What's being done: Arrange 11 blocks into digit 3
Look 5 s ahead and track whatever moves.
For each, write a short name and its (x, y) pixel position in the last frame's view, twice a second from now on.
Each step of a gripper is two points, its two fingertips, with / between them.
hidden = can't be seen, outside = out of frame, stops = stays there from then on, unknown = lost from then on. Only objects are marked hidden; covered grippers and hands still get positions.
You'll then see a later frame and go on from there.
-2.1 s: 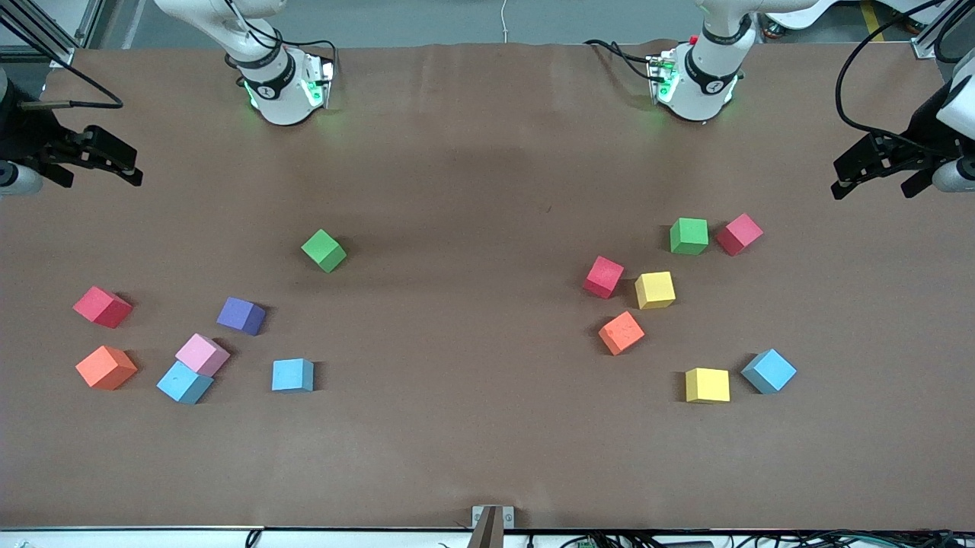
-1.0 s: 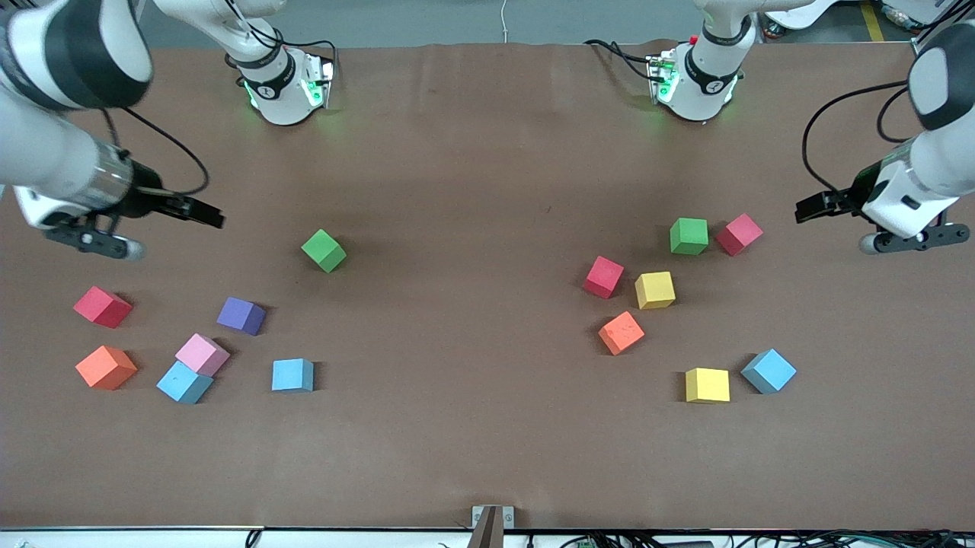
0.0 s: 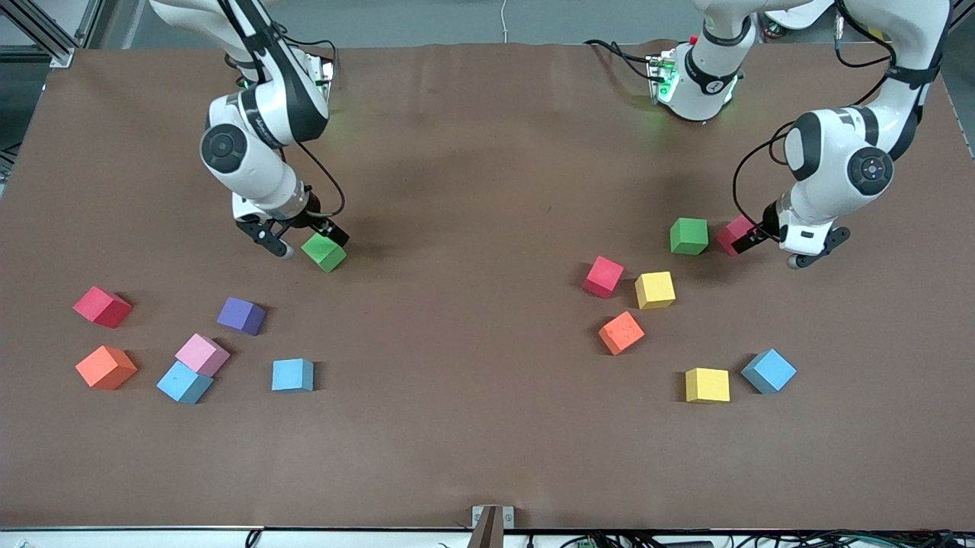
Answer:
green cube: (323, 251) (323, 251) (322, 251) (320, 254) (325, 256) (329, 257) (328, 257) (329, 257) (331, 254) (339, 245) (354, 228)
red cube: (739, 234) (739, 234) (740, 238) (699, 243) (588, 229) (516, 205) (493, 196) stops
robot's left gripper: (737, 248)/(767, 228) (731, 246)/(760, 225) (737, 242)/(756, 228) (707, 253)/(731, 244) (574, 230)/(599, 225) (498, 199)/(522, 196) (478, 198)/(500, 196) (475, 191)/(497, 189) (475, 191)/(497, 190) (467, 201)/(504, 197) (516, 256)/(556, 241)
robot's right gripper: (313, 221)/(343, 242) (310, 226)/(338, 248) (311, 233)/(336, 254) (310, 244)/(326, 258) (316, 247)/(333, 260) (320, 249)/(338, 261) (318, 249)/(336, 262) (321, 247)/(335, 263) (324, 243)/(338, 261) (325, 237)/(339, 255) (344, 218)/(356, 238)

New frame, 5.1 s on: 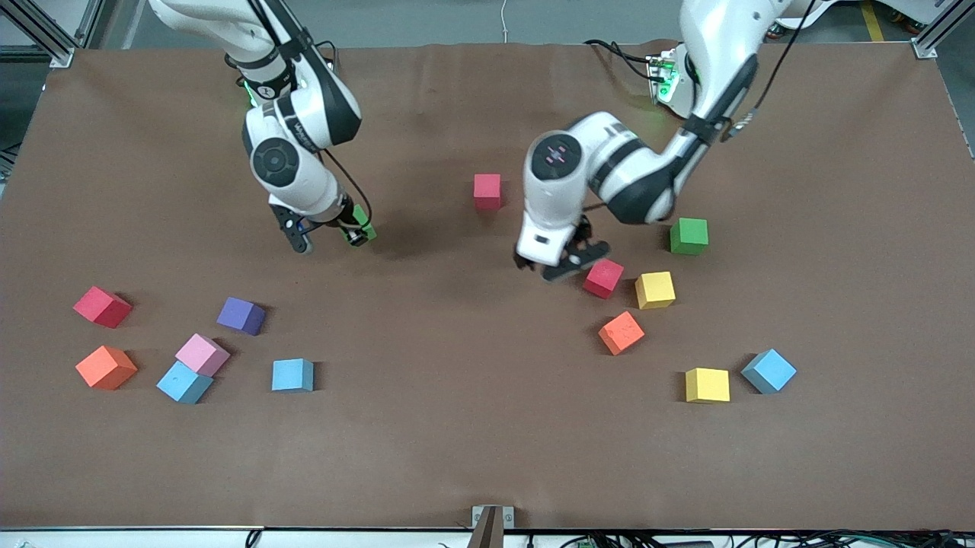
green cube: (356, 225) (395, 203) (429, 189) (447, 186) (454, 185) (459, 185) stops
yellow cube: (655, 289) (655, 289) (655, 289) (655, 289) (656, 289) (658, 289) (652, 285) (619, 264) (596, 250) (575, 240) (566, 233)
robot's left gripper: (534, 267)/(573, 249) (621, 303)/(660, 285) (645, 301)/(687, 291) (635, 291)/(676, 286) (640, 292)/(680, 287) (650, 292)/(675, 289) (643, 282)/(666, 274) (604, 258)/(625, 245) (585, 250)/(604, 234) (565, 241)/(582, 223) (558, 235)/(572, 216)
robot's right gripper: (351, 215)/(363, 235) (390, 192)/(399, 214) (434, 176)/(439, 198) (448, 175)/(451, 197) (458, 170)/(459, 191) (463, 171)/(465, 193) (466, 174)/(467, 195) (458, 168)/(461, 203) (415, 184)/(423, 222) (347, 221)/(364, 254) (287, 260)/(316, 285)

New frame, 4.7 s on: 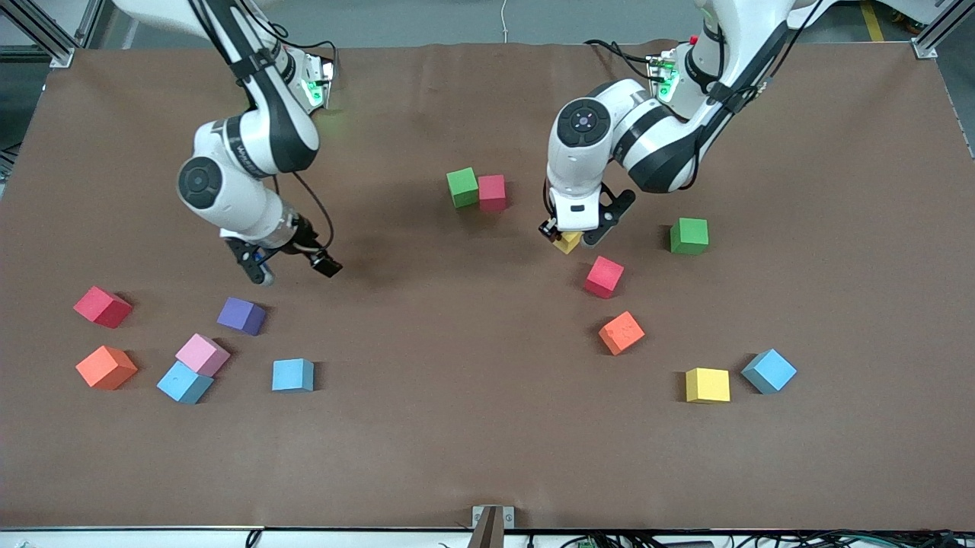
yellow cube: (567, 236) (566, 231) (565, 226) (564, 223) (561, 222) (544, 211) (536, 202) (527, 195) (524, 193) stops
robot's left gripper: (557, 237)/(573, 219) (558, 235)/(571, 215) (561, 230)/(573, 210) (559, 225)/(569, 204) (560, 227)/(566, 204) (542, 219)/(545, 197) (535, 211)/(536, 190) (526, 203)/(526, 182) (520, 194)/(520, 174) stops
robot's right gripper: (317, 238)/(339, 267) (276, 275)/(309, 294) (259, 315)/(297, 326) (265, 325)/(305, 333) (262, 346)/(304, 350) (261, 357)/(303, 359) (261, 367)/(302, 369) (263, 369)/(304, 371) (271, 375)/(308, 376) stops

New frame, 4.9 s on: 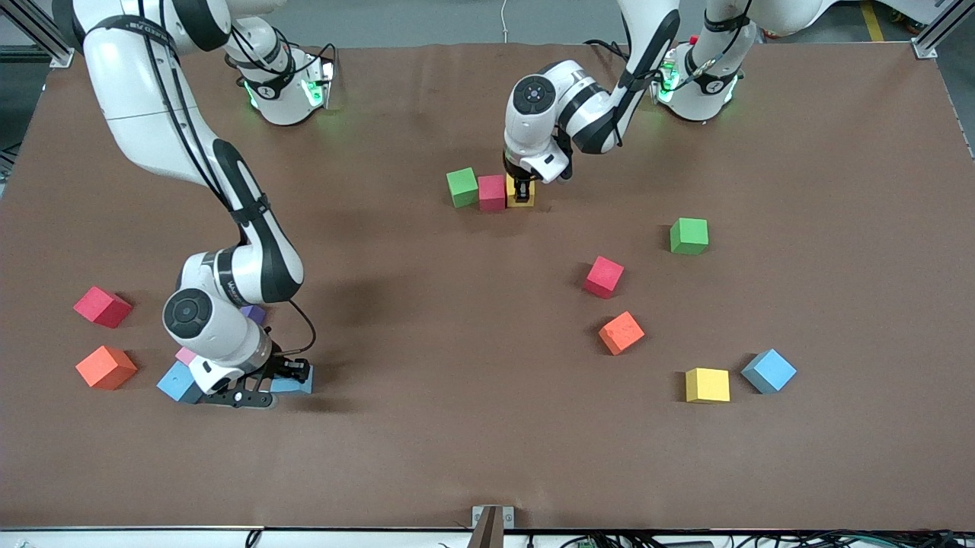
light blue cube: (292, 378) (294, 377) (297, 373) (307, 364) (319, 357) (321, 355) (329, 346) (371, 312) (430, 263) (451, 229) (457, 220)
robot's left gripper: (519, 198)/(518, 178) (519, 199)/(519, 179) (516, 201)/(516, 182) (515, 203)/(515, 183) (512, 202)/(513, 183) (511, 206)/(512, 179) (506, 203)/(508, 169) (543, 231)/(548, 195) (587, 271)/(598, 235) (600, 304)/(614, 269) (601, 300)/(615, 266)
robot's right gripper: (277, 378)/(301, 379) (278, 377)/(301, 380) (281, 371)/(305, 374) (289, 363)/(313, 366) (307, 355)/(331, 358) (309, 353)/(333, 356) (308, 349)/(332, 352) (362, 305)/(387, 308) (418, 259)/(442, 262) (441, 225)/(464, 227) (443, 218)/(465, 220)

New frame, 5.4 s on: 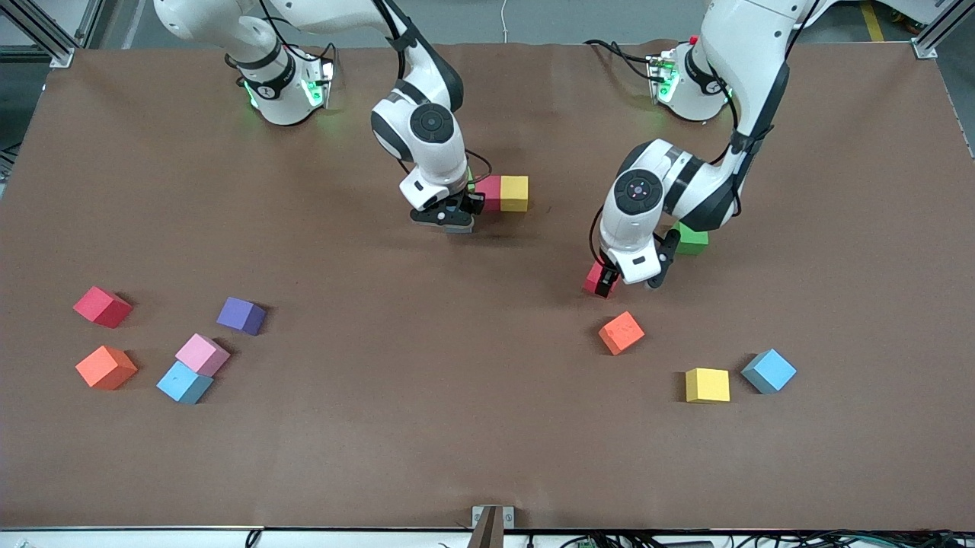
red cube: (603, 277) (603, 277) (603, 277) (603, 278) (602, 283) (599, 292) (586, 291) (583, 292) stops
purple cube: (241, 317) (241, 317) (241, 317) (241, 317) (241, 317) (241, 317) (241, 317) (241, 317) (242, 316) (258, 312) (334, 293)
robot's left gripper: (604, 289)/(619, 255) (601, 293)/(616, 259) (602, 292)/(617, 259) (601, 291)/(613, 266) (603, 298)/(612, 277) (601, 306)/(608, 283) (590, 304)/(595, 280) (586, 305)/(590, 280) stops
robot's right gripper: (446, 214)/(468, 216) (448, 212)/(470, 214) (442, 208)/(478, 210) (438, 210)/(476, 214) (391, 241)/(428, 252) (296, 289)/(333, 303) (200, 311)/(239, 325) (212, 309)/(249, 321) (224, 315)/(255, 325) (230, 318)/(253, 322) (324, 295)/(348, 294)

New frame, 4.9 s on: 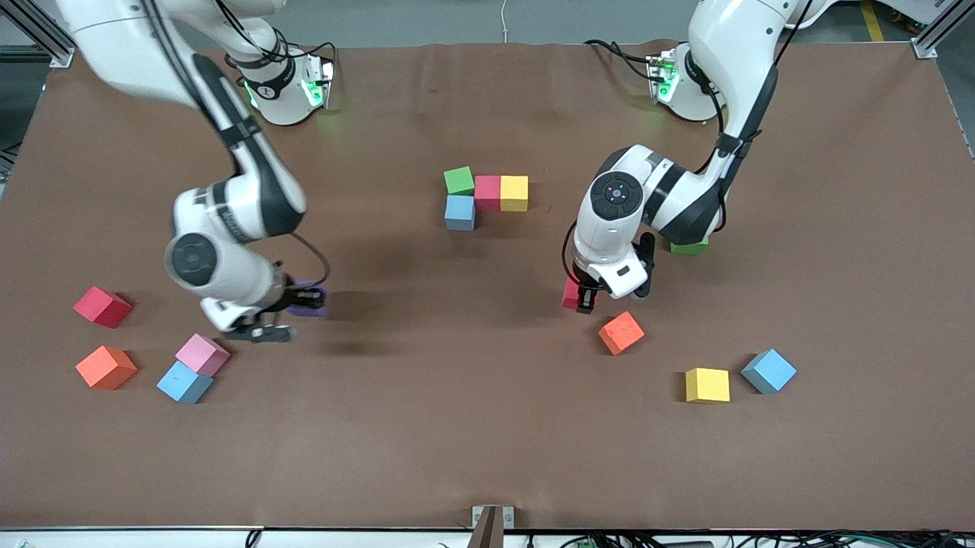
red cube: (577, 294) (576, 292) (575, 291) (571, 288) (556, 277) (547, 270) (532, 260) (511, 253) (493, 246) (491, 241) (487, 239)
purple cube: (306, 301) (424, 265) (441, 250) (456, 239) stops
robot's left gripper: (582, 306)/(586, 281) (580, 304)/(584, 280) (579, 304)/(583, 279) (578, 303)/(582, 278) (559, 290)/(562, 265) (552, 283)/(553, 259) (536, 270)/(538, 246) (512, 262)/(512, 239) (497, 255)/(498, 233) stops
robot's right gripper: (296, 302)/(320, 303) (411, 266)/(435, 264) (443, 240)/(466, 240) (445, 239)/(468, 239) (447, 240)/(469, 241) (437, 239)/(475, 240) (401, 251)/(442, 258) (282, 296)/(318, 315) (190, 312)/(222, 335) (173, 334)/(200, 359) (184, 345)/(206, 371)

